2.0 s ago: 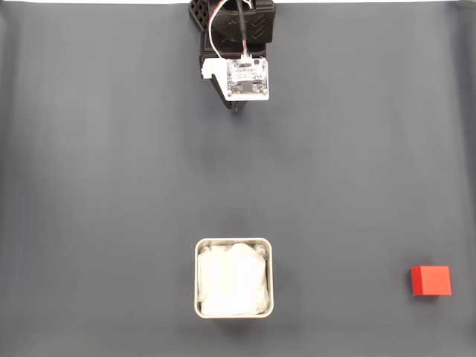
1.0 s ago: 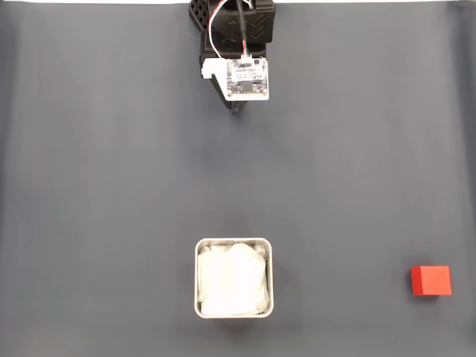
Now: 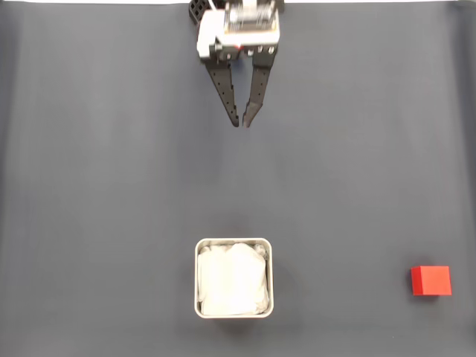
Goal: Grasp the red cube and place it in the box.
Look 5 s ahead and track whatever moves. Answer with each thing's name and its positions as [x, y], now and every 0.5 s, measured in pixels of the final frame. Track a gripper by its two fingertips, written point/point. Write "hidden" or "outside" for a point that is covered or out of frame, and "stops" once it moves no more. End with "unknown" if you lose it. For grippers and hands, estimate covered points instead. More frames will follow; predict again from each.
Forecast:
black gripper: [237, 126]/[245, 126] [239, 115]/[248, 116] [245, 127]/[255, 127] [281, 140]/[291, 140] [329, 161]/[338, 158] [366, 183]/[378, 180] [384, 212]/[407, 203] [391, 236]/[432, 218] [397, 252]/[447, 228] [404, 263]/[453, 238] [411, 272]/[457, 248]

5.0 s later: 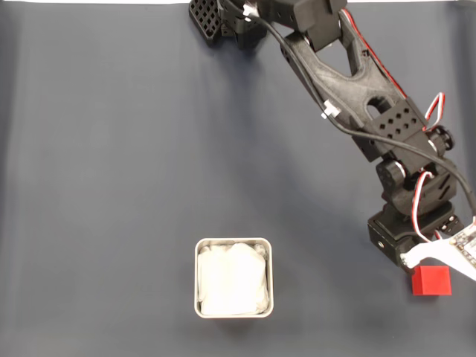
red cube: [431, 280] [431, 280] [431, 280] [432, 280] [439, 276] [443, 273] [443, 271] [441, 269] [453, 264] [430, 274] [375, 285]
black gripper: [411, 272]/[457, 248] [412, 277]/[457, 252] [413, 282]/[457, 256] [416, 284]/[458, 259] [425, 287]/[457, 263] [429, 285]/[457, 264] [428, 283]/[455, 263] [425, 279]/[453, 260] [435, 275]/[466, 254] [408, 286]/[446, 264] [353, 295]/[395, 278]

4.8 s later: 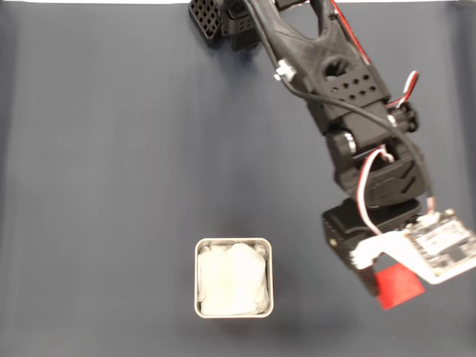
red cube: [398, 285] [342, 286] [294, 285] [264, 282] [251, 281] [244, 278] [237, 278] [231, 284] [227, 287] stops
black gripper: [375, 295]/[416, 276] [320, 294]/[362, 282] [273, 291]/[316, 286] [244, 287]/[286, 286] [231, 283]/[272, 285] [225, 281]/[265, 284] [219, 279]/[265, 282] [220, 277]/[291, 272] [220, 276]/[308, 267] [220, 275]/[290, 263] [225, 237]/[257, 228]

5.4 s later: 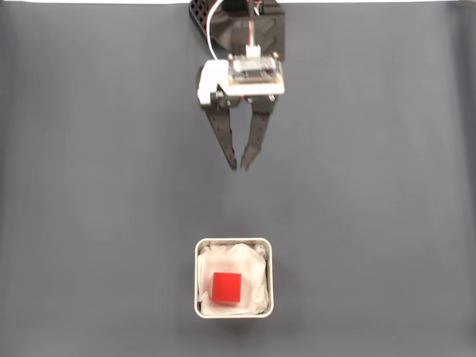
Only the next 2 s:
black gripper: [235, 169]/[244, 170] [233, 129]/[240, 130] [233, 109]/[238, 111] stops

